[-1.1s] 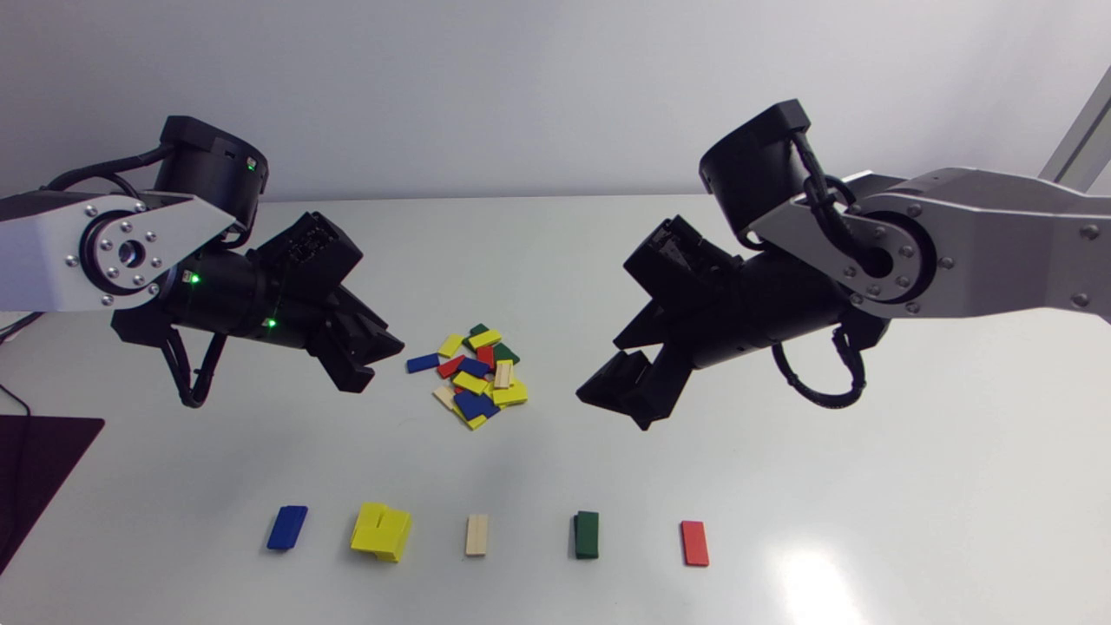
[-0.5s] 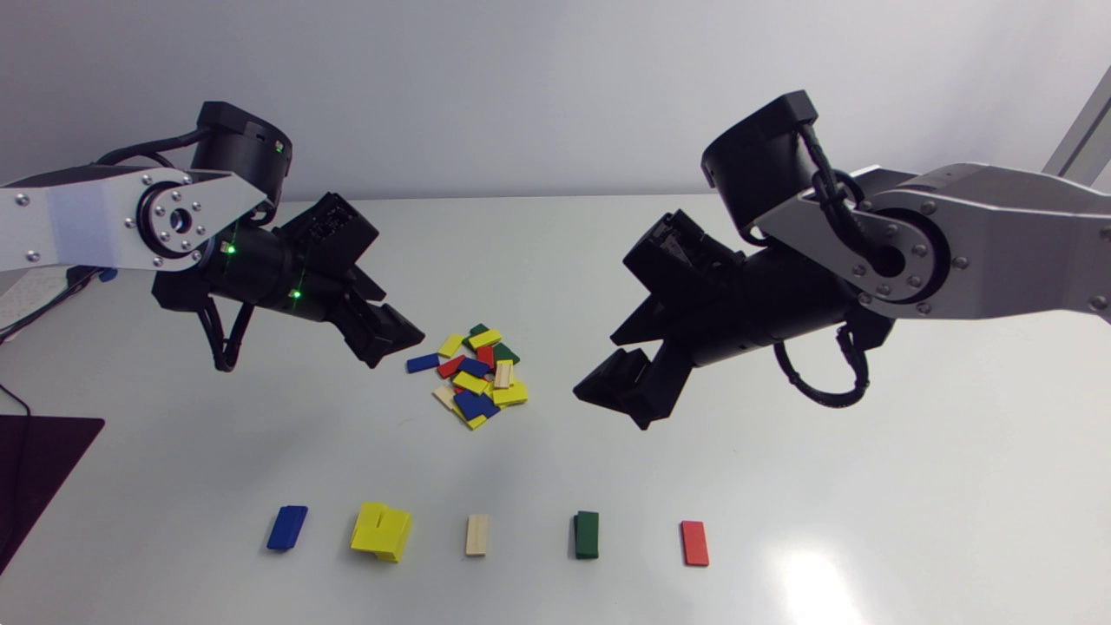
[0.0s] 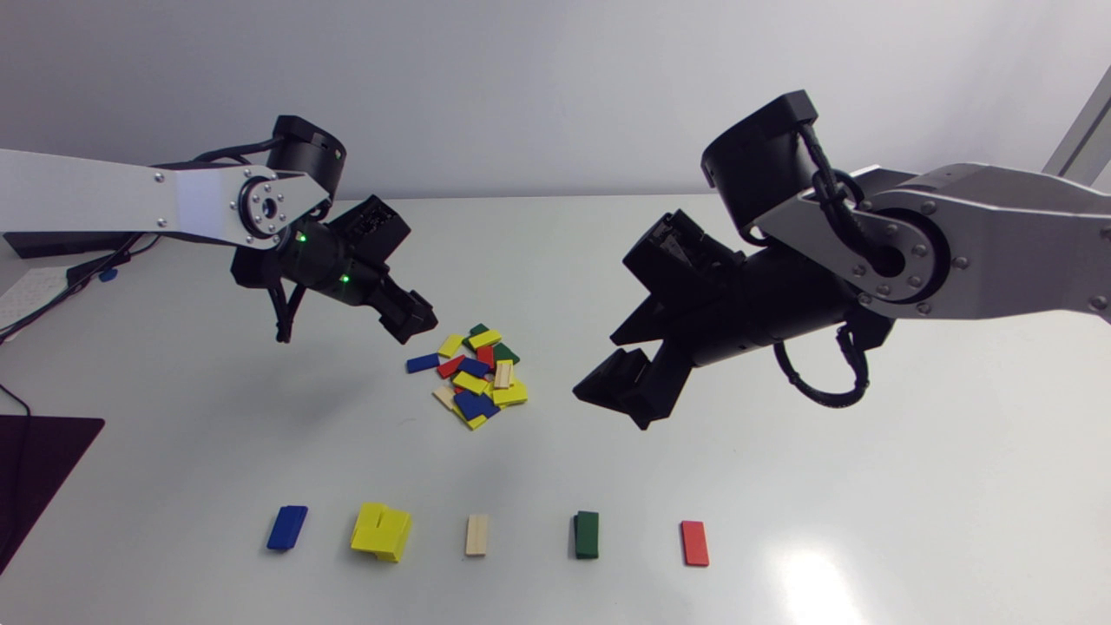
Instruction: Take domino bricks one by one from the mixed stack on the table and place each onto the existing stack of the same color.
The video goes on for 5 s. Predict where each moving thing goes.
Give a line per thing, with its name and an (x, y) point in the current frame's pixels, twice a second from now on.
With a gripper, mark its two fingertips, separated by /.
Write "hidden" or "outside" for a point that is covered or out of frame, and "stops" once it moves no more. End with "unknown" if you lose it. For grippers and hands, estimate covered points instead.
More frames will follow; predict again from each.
yellow domino brick: (451, 345) (451, 345) hidden (451, 345) hidden hidden hidden (436, 300) (401, 380) (372, 486) (367, 521)
robot's left gripper: (396, 294)/(436, 333) (416, 318)/(453, 351) (424, 328)/(458, 357) (430, 327)/(459, 350) (434, 332)/(462, 354) (439, 340)/(461, 357) (445, 345)/(453, 351) (426, 306)/(434, 314) (392, 384)/(397, 396) (370, 485)/(371, 501) (365, 525)/(363, 544)
robot's right gripper: (572, 404)/(614, 345) (571, 404)/(613, 346) (572, 404)/(613, 346) (571, 404)/(612, 346) (573, 402)/(614, 345) (576, 407)/(616, 349) (576, 407)/(617, 350) (577, 406)/(618, 348) (579, 411)/(619, 352) (584, 420)/(623, 360) (587, 426)/(626, 365)

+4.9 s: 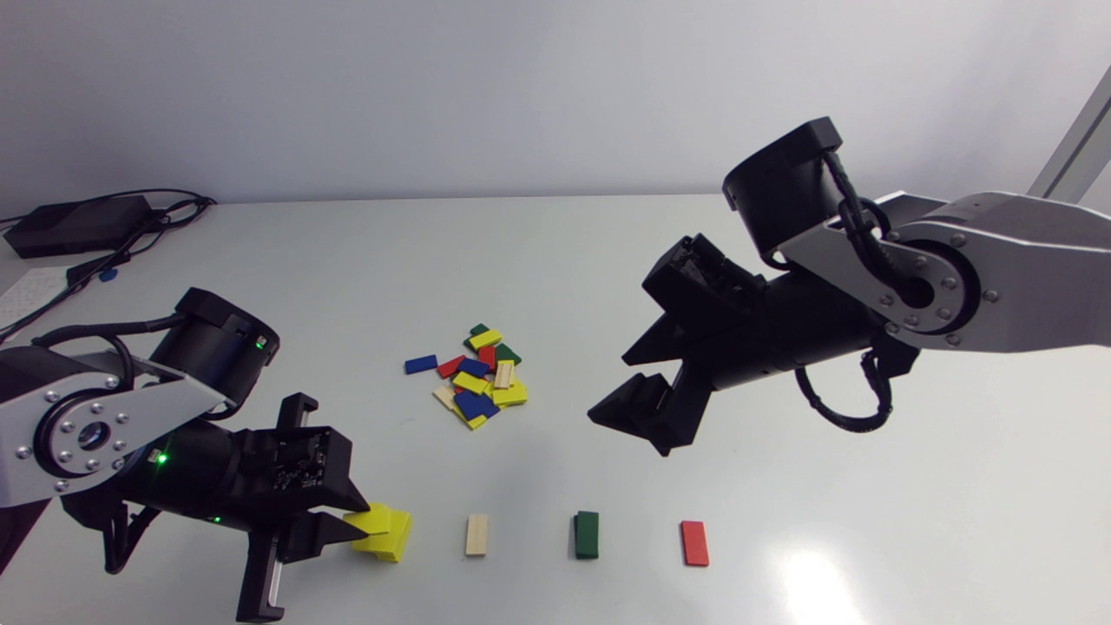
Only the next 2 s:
robot's left gripper: (364, 522)/(362, 540) (370, 535)/(367, 553) (372, 537)/(369, 555) (375, 538)/(371, 556) (377, 523)/(368, 572)

